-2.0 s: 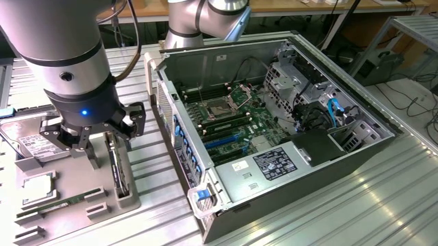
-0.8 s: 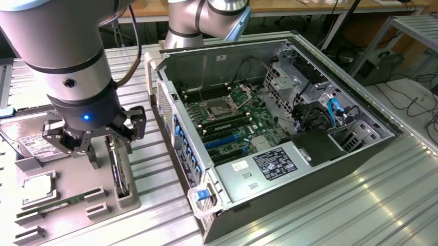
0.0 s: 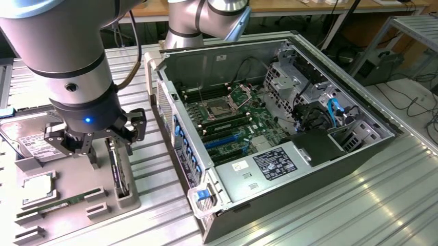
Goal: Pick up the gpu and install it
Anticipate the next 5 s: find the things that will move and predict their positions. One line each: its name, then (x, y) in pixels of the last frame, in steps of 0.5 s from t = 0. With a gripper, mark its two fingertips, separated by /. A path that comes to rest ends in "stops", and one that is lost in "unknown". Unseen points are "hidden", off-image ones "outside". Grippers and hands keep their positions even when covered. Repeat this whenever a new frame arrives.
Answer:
gripper: (129, 152)/(97, 160) (129, 153)/(97, 161) (130, 154)/(98, 162) (131, 158)/(100, 166) (131, 161)/(101, 168) (131, 165)/(106, 172) (127, 166)/(110, 171) (127, 166)/(110, 170) (127, 166)/(110, 170) (124, 166)/(113, 170) (123, 167)/(114, 169)

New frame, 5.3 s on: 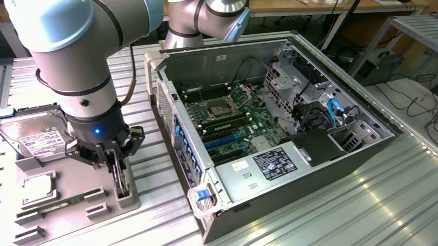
graphics card: (118, 167) (117, 167) (117, 166) (116, 166) (115, 164) (114, 163) (114, 163) stops
gripper: (123, 167)/(114, 169) (123, 167)/(114, 169) (123, 165)/(113, 168) (122, 163)/(113, 166) (121, 162)/(112, 164) (121, 161)/(111, 163) (120, 159)/(111, 162) (120, 159)/(110, 161) (119, 158)/(109, 160) stops

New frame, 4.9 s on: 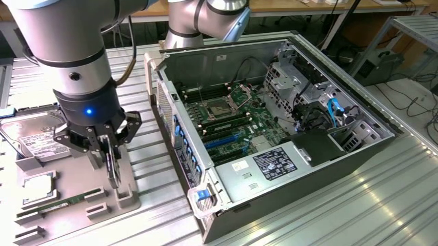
graphics card: (112, 161) (111, 160) (110, 159) (109, 158) (107, 156) (106, 155) (105, 154) (104, 152) (103, 150) (101, 148) (100, 146)
gripper: (117, 156)/(107, 159) (116, 155)/(106, 158) (116, 154)/(106, 157) (115, 153)/(104, 155) (113, 151)/(103, 153) (112, 150)/(102, 152) (112, 148)/(101, 151) (111, 147)/(100, 149) (110, 145)/(99, 147) (109, 143)/(98, 145) (107, 141)/(96, 144)

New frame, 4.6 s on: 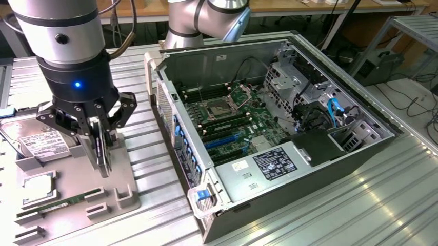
graphics card: (101, 148) (100, 146) (99, 144) (98, 142) (97, 139) (96, 137) (94, 135) (95, 135) (97, 133) (99, 131) (99, 128)
gripper: (108, 143)/(97, 145) (107, 141)/(96, 143) (106, 139)/(94, 141) (104, 137)/(93, 139) (103, 135)/(91, 137) (102, 132)/(90, 134) (101, 129)/(89, 131) (103, 129)/(91, 131) (108, 128)/(96, 130) (107, 126)/(95, 128) (106, 124)/(94, 126)

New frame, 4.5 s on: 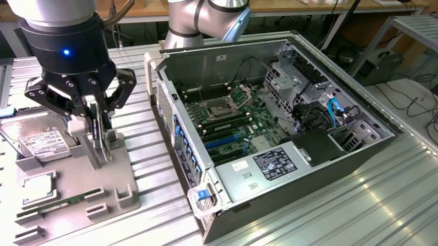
graphics card: (99, 131) (99, 128) (99, 126) (98, 123) (98, 121) (97, 119) (96, 116) (96, 114) stops
gripper: (107, 126)/(95, 128) (106, 124)/(94, 126) (106, 122)/(94, 125) (106, 120)/(93, 123) (104, 117)/(92, 119) (103, 114)/(91, 117) (103, 112)/(90, 114) stops

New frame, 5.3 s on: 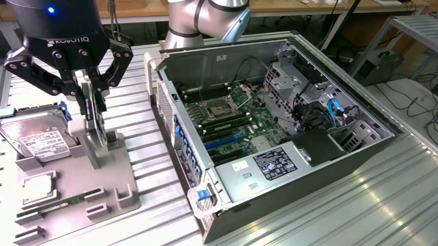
graphics card: (95, 111) (94, 110) (93, 108) (93, 106) (92, 105) (91, 103) (91, 101) (90, 100) (89, 98) (88, 96) (87, 94)
gripper: (101, 108)/(88, 111) (101, 107)/(88, 110) (101, 106)/(87, 108) (100, 105)/(87, 107) (99, 103)/(86, 105) (99, 101)/(85, 104) (98, 100)/(84, 103) (98, 99)/(84, 101) (97, 97)/(83, 99) (96, 93)/(81, 95) (95, 91)/(80, 93)

